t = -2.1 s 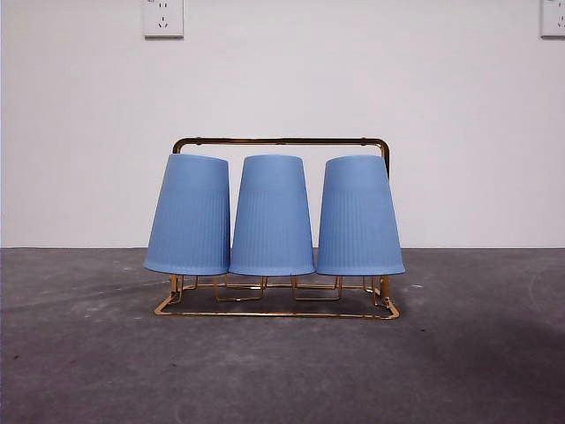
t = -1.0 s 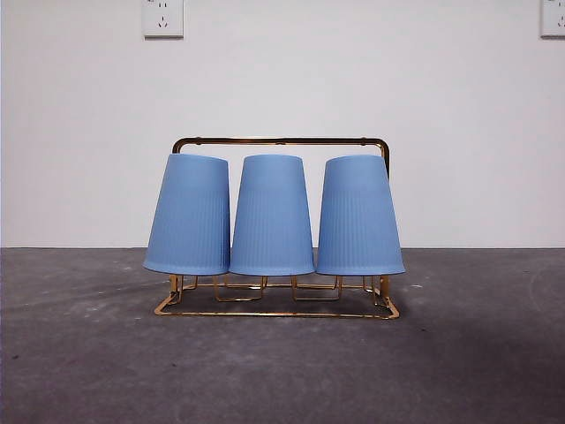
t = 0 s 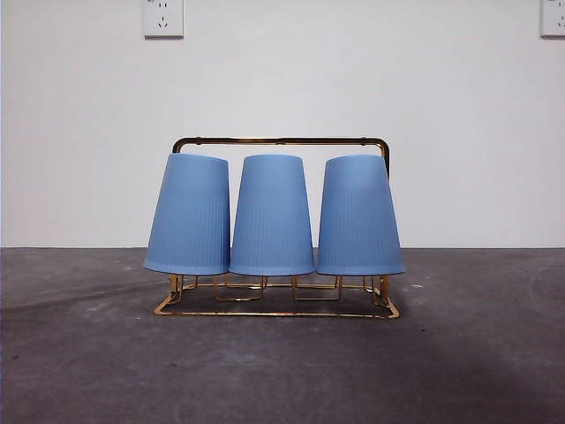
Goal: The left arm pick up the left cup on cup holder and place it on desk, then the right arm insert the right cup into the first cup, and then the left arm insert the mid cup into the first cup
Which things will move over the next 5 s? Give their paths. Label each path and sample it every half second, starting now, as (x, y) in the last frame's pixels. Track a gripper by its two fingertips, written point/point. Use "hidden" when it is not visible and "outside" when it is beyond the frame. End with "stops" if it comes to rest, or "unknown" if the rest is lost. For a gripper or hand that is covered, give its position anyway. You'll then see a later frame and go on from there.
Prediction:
blue ribbed cup: (359, 216) (359, 216) (359, 216) (359, 216) (359, 216) (358, 216) (353, 196) (352, 124) (328, 118) (290, 212) (277, 267)
left gripper: outside (106, 49)/(94, 55) (117, 59)/(101, 64) (135, 74)/(114, 79) (133, 82)/(111, 87) (132, 89)/(109, 94) (132, 89)/(109, 94) (131, 89)/(109, 94) (130, 91)/(107, 95) (127, 94)/(105, 99) (126, 95)/(104, 100)
right gripper: outside (471, 49)/(476, 57) (444, 67)/(459, 74) (399, 97)/(431, 103) (347, 130)/(393, 142) (330, 165)/(384, 174) (331, 153)/(372, 161) (333, 74)/(375, 87) (301, 51)/(351, 72) (263, 148)/(312, 153) (245, 203)/(294, 199)

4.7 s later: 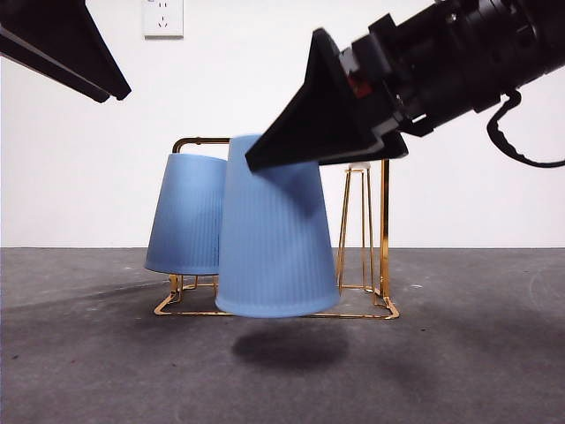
blue ribbed cup: (275, 229) (278, 290) (281, 294) stops
blue ribbed cup: (192, 216) (192, 216) (192, 216) (192, 216) (192, 216) (192, 216) (192, 216) (193, 216) (193, 205) (185, 161) (182, 93)
left gripper: (126, 95)/(104, 100) (126, 95)/(104, 100) (130, 95)/(106, 102) (193, 87)/(162, 103) (217, 115)/(178, 135) (212, 147)/(171, 165) (216, 166)/(172, 182) (217, 170)/(177, 185) (215, 162)/(178, 176) (205, 115)/(167, 133) (197, 46)/(156, 62)
right gripper: (248, 165)/(298, 165) (244, 224)/(292, 218) (244, 158)/(296, 162) (327, 25)/(373, 31) (359, 8)/(404, 28) (366, 14)/(411, 35) (369, 20)/(415, 40) (372, 25)/(417, 44) (375, 29)/(420, 49) (376, 32)/(421, 51) (381, 36)/(427, 53)

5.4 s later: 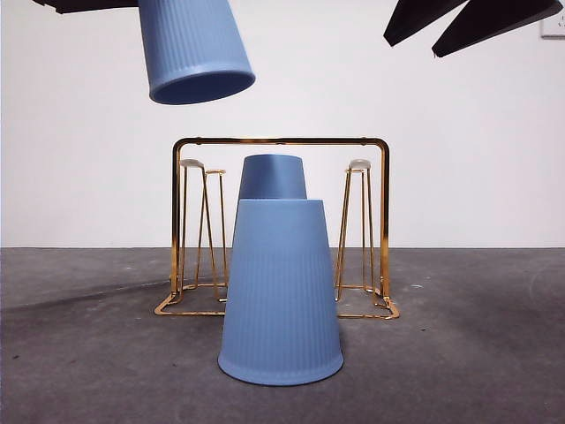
blue ribbed cup: (192, 40) (225, 44) (265, 107) (288, 132) (285, 159) (282, 181) (282, 203) (278, 225) (278, 251) (278, 262) (278, 262)
left gripper: (201, 0)/(157, 4) (238, 1)/(186, 11) (281, 37)/(236, 82) (311, 68)/(266, 103) (314, 95)/(269, 120) (309, 117)/(265, 137) (305, 137)/(260, 158) (299, 157)/(254, 178) (303, 177)/(256, 197) (301, 109)/(252, 147) (244, 22)/(197, 61)
right gripper: (389, 43)/(436, 55) (434, 38)/(482, 45) (479, 28)/(527, 33) (495, 30)/(542, 34) (502, 37)/(548, 39) (508, 44)/(554, 46) (514, 50)/(558, 51) (516, 52)/(560, 53) (516, 52)/(560, 53) (500, 37)/(544, 44) (454, 11)/(498, 20)

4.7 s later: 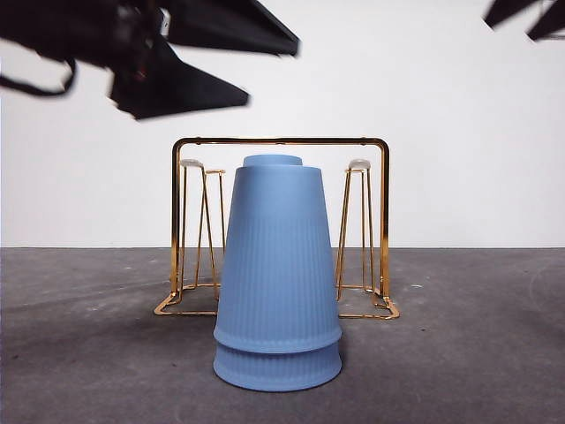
blue ribbed cup: (273, 216) (273, 216) (273, 216) (273, 216) (273, 216) (273, 216) (273, 213) (274, 138) (282, 42) (280, 53) (281, 106)
left gripper: (297, 48)/(248, 100) (197, 0)/(153, 28) (132, 0)/(96, 7) (122, 0)/(86, 12) stops
right gripper: (488, 25)/(531, 37) (424, 0)/(469, 7) (343, 16)/(387, 42) (294, 73)/(337, 92) (261, 128)/(308, 137) (245, 165)/(300, 168) (248, 166)/(292, 170) (252, 89)/(295, 98) (256, 0)/(300, 0) outside (252, 36)/(305, 62)

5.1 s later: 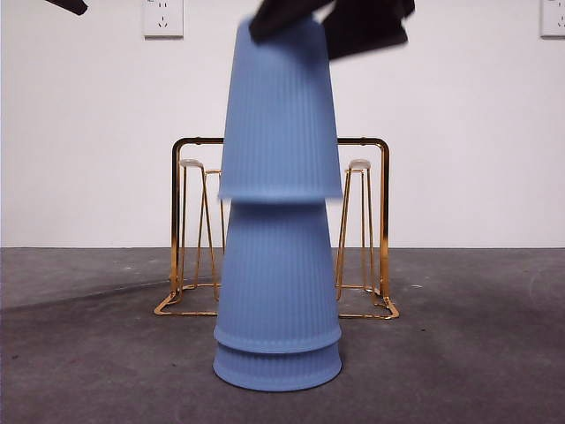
blue ribbed cup: (281, 112) (282, 198) (282, 207) (279, 224) stops
left gripper: (122, 0)/(85, 11) (122, 0)/(85, 11) (122, 0)/(85, 11) (122, 0)/(85, 11) (127, 0)/(90, 8) (135, 0)/(98, 1) outside outside outside outside outside
right gripper: (252, 36)/(305, 62) (260, 121)/(312, 134) (257, 131)/(310, 140) (247, 126)/(297, 138) outside outside outside outside outside outside outside

